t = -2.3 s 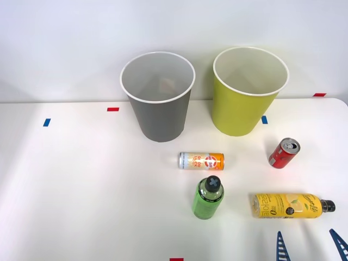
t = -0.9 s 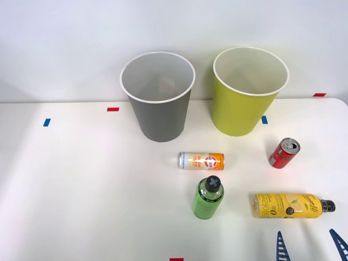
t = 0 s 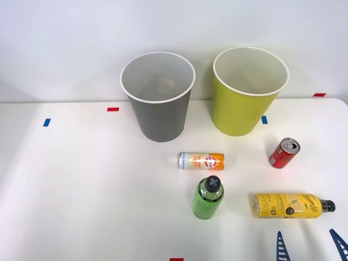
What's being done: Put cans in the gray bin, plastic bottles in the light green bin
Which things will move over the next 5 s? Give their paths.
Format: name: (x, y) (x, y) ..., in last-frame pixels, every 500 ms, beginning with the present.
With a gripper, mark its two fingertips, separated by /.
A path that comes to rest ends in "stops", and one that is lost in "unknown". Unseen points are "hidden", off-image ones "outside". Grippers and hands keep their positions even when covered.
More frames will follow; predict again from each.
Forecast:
robot's right gripper: (282, 235)/(330, 233) (282, 235)/(330, 233) (282, 235)/(330, 233) (282, 235)/(330, 233) (282, 235)/(330, 233) (282, 235)/(330, 233) (277, 243)/(325, 241) (279, 239)/(325, 229) (287, 246)/(327, 222) (285, 244)/(319, 215) (291, 244)/(315, 206)

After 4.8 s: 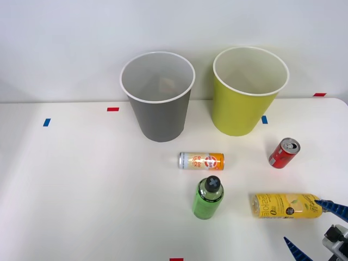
robot's right gripper: (289, 239)/(317, 205) (294, 247)/(315, 209) (301, 243)/(315, 201) (306, 254)/(316, 210) (289, 243)/(293, 199) (292, 247)/(294, 202) (281, 234)/(283, 192) (279, 234)/(281, 193) (280, 231)/(282, 191) (277, 229)/(278, 191) (275, 229)/(276, 190)

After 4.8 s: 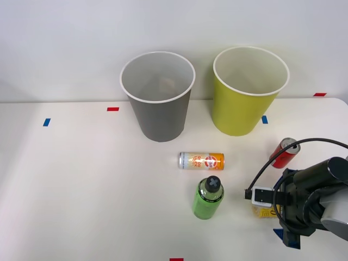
yellow plastic bottle: (292, 206) (292, 206) (292, 206) (292, 206) (291, 207) (287, 206) (271, 194) (259, 161) (273, 116) (287, 71) (297, 31)
robot's right gripper: (276, 229)/(276, 190) (273, 228)/(273, 190) (274, 228)/(273, 190) (272, 226)/(272, 191) (273, 210)/(273, 203) (268, 208)/(268, 203) (254, 192)/(256, 188) (239, 159)/(242, 155) (237, 112)/(241, 110) (274, 49)/(279, 48) (291, 16)/(295, 15)

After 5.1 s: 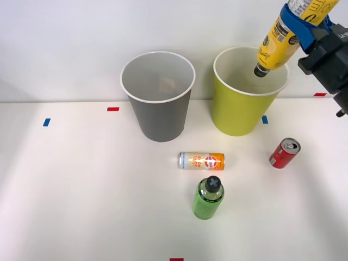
yellow plastic bottle: (299, 21) (277, 26) (258, 54) (238, 83) (234, 97) (238, 101) (244, 102) (249, 102) stops
robot's right gripper: (292, 7)/(297, 6) (273, 13)/(278, 12) (257, 11)/(261, 11) (238, 15)/(270, 11) (232, 22)/(268, 14) (239, 64)/(277, 52) (274, 105)/(313, 99) (292, 149)/(332, 148) (294, 174)/(338, 177) (293, 182)/(339, 183) (287, 191)/(331, 192)

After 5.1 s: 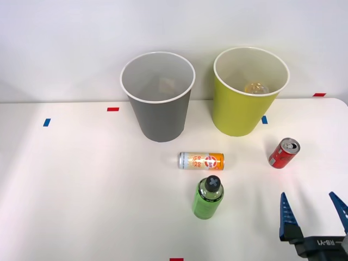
yellow plastic bottle: (247, 103) (242, 102) (237, 99) (234, 97) (233, 96) (233, 96) (234, 97) (236, 99) (239, 100) (242, 102) (244, 103)
robot's right gripper: (286, 196)/(330, 195) (289, 223)/(338, 221) (283, 241)/(334, 237) (284, 256)/(335, 251) stops

